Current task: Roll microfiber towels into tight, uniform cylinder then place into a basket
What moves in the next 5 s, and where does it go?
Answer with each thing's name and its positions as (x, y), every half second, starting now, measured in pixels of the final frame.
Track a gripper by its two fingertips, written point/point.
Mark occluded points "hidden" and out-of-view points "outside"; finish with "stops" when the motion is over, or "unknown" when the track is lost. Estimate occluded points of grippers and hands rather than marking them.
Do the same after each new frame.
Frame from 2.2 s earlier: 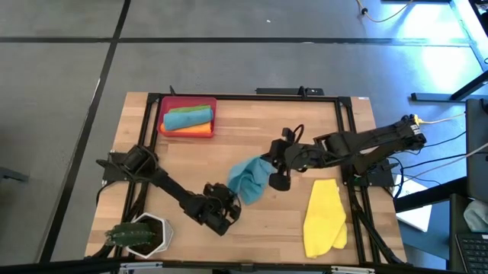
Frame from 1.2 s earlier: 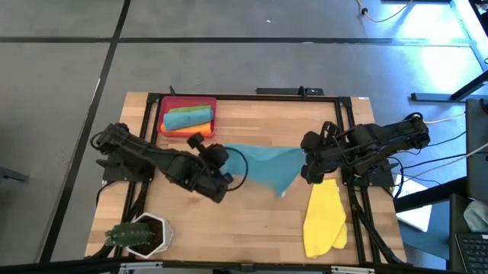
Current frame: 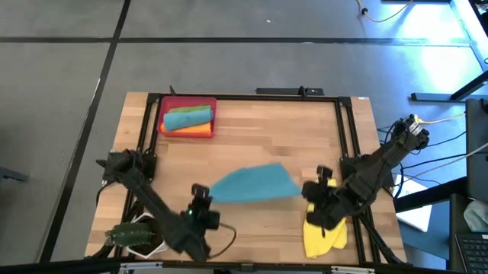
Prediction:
blue microfiber towel: (256, 185) (255, 205) (261, 193) (269, 179) (267, 152) (259, 137) (259, 167) (262, 183) (262, 182) (263, 182) (263, 188)
robot's left gripper: (211, 196)/(211, 196) (205, 223)/(205, 223) (216, 198)/(216, 198) (233, 177)/(233, 177) (224, 130)/(224, 130) (219, 131)/(219, 131) (213, 174)/(213, 174) (215, 156)/(215, 156) (228, 135)/(228, 135) (238, 146)/(238, 146) (224, 204)/(224, 204)
robot's right gripper: (304, 193)/(304, 193) (307, 225)/(307, 225) (310, 191)/(310, 191) (308, 168)/(308, 167) (307, 138)/(307, 138) (307, 132)/(307, 132) (301, 183)/(301, 183) (307, 195)/(307, 195) (306, 199)/(306, 199) (306, 201)/(306, 201) (309, 218)/(309, 218)

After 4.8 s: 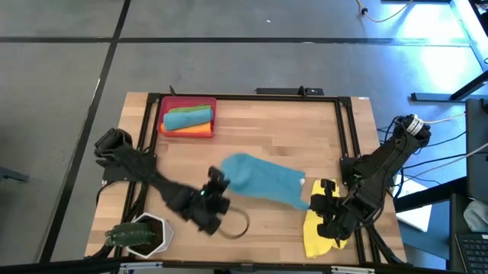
blue microfiber towel: (263, 181) (262, 198) (264, 209) (257, 240) (261, 219) (266, 201) (270, 196) (273, 192) (274, 192) (266, 193) (255, 195)
robot's left gripper: (230, 180)/(230, 180) (221, 226)/(221, 226) (226, 204)/(226, 204) (217, 233)/(217, 233) (204, 190)/(204, 190) (209, 171)/(209, 171) (236, 178)/(236, 178) (237, 186)/(237, 186) (240, 191)/(240, 191) (234, 195)/(234, 195) (214, 199)/(214, 199)
robot's right gripper: (311, 209)/(311, 209) (308, 228)/(308, 228) (308, 212)/(308, 212) (316, 236)/(316, 236) (316, 192)/(316, 192) (313, 167)/(313, 167) (307, 164)/(307, 164) (307, 163)/(311, 156) (280, 202)/(280, 197) (285, 210)/(285, 209) (290, 209)/(290, 209)

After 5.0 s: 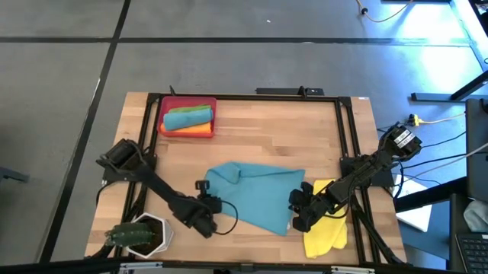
blue microfiber towel: (255, 195) (255, 195) (255, 195) (254, 193) (252, 190) (252, 190) (249, 190) (247, 189) (247, 191) stops
robot's left gripper: (214, 199)/(214, 199) (224, 197)/(224, 197) (243, 184)/(243, 184) (226, 161)/(226, 161) (220, 151)/(220, 151) (220, 202)/(220, 202) (218, 201)/(218, 201) (198, 204)/(198, 204) (192, 206)/(192, 206) (205, 204)/(205, 204) (207, 208)/(207, 208)
robot's right gripper: (290, 209)/(290, 209) (290, 208)/(290, 208) (290, 207)/(290, 207) (290, 207)/(290, 207) (291, 208)/(291, 207) (292, 208)/(292, 207) (292, 208)/(292, 207) (292, 208)/(292, 207) (293, 208)/(293, 207) (289, 213)/(289, 209) (294, 185)/(295, 183)

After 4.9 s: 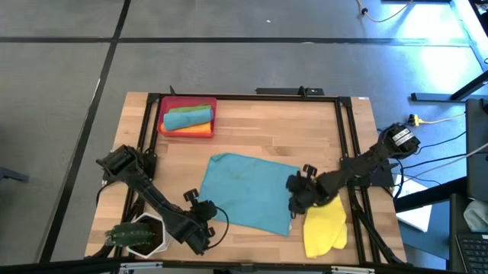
blue microfiber towel: (247, 193) (251, 196) (254, 198) (254, 198) (254, 199) (254, 199) (254, 199) (255, 196) stops
robot's left gripper: (210, 206)/(210, 206) (207, 196)/(207, 196) (213, 172)/(213, 172) (219, 162)/(219, 162) (229, 198)/(229, 198) (228, 191)/(228, 191) (228, 190)/(228, 190) (228, 192)/(228, 192) (217, 180)/(217, 180) (212, 163)/(212, 163) (241, 206)/(241, 206)
robot's right gripper: (293, 189)/(294, 186) (300, 190)/(300, 189) (302, 219)/(303, 218) (294, 222)/(294, 221) (264, 183)/(264, 183) (255, 162)/(256, 162) (249, 150)/(249, 150) (258, 143)/(259, 142) (267, 142)/(267, 141) (272, 135)/(273, 134) (273, 157)/(273, 157)

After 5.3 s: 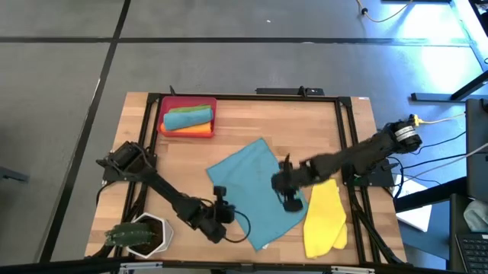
blue microfiber towel: (257, 193) (257, 193) (250, 183) (250, 183) (250, 183) (250, 183) (250, 183) (250, 183) (250, 183) (250, 183) (251, 188)
robot's left gripper: (235, 207)/(235, 207) (216, 176)/(216, 176) (212, 148)/(212, 148) (228, 188)/(228, 188) (233, 239)/(232, 245) (237, 232)/(236, 240) (237, 230)/(236, 238) (237, 229)/(237, 230) stops
robot's right gripper: (276, 192)/(276, 191) (284, 212)/(283, 211) (280, 206)/(280, 205) (283, 210)/(283, 210) (287, 217)/(287, 216) (287, 217)/(286, 216) (287, 216)/(287, 215) (290, 216)/(289, 215) (300, 223)/(298, 215) (299, 215)/(298, 207) (298, 209)/(297, 205)

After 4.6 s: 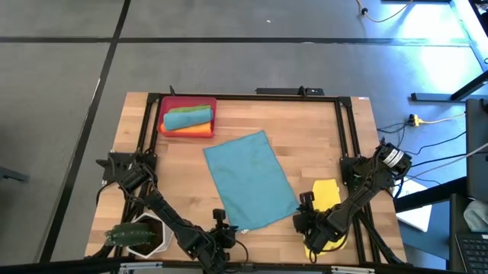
blue microfiber towel: (250, 183) (251, 189) (252, 195) (253, 199) (249, 187) (249, 183) stops
robot's left gripper: (238, 228)/(238, 228) (238, 228)/(238, 228) (234, 234)/(234, 234) (227, 236)/(227, 236) (217, 201)/(217, 201) (211, 181)/(211, 181) (217, 166)/(217, 166) (218, 161)/(219, 164) (231, 183)/(232, 190) (227, 204)/(228, 211) (217, 207)/(219, 213)
robot's right gripper: (299, 213)/(298, 206) (298, 208)/(298, 206) (300, 218)/(300, 218) (294, 226)/(294, 226) (289, 194)/(289, 194) (283, 178)/(283, 178) (283, 166)/(283, 166) (282, 162)/(283, 158) (280, 183)/(280, 176) (280, 164)/(282, 158) (280, 162)/(281, 159)

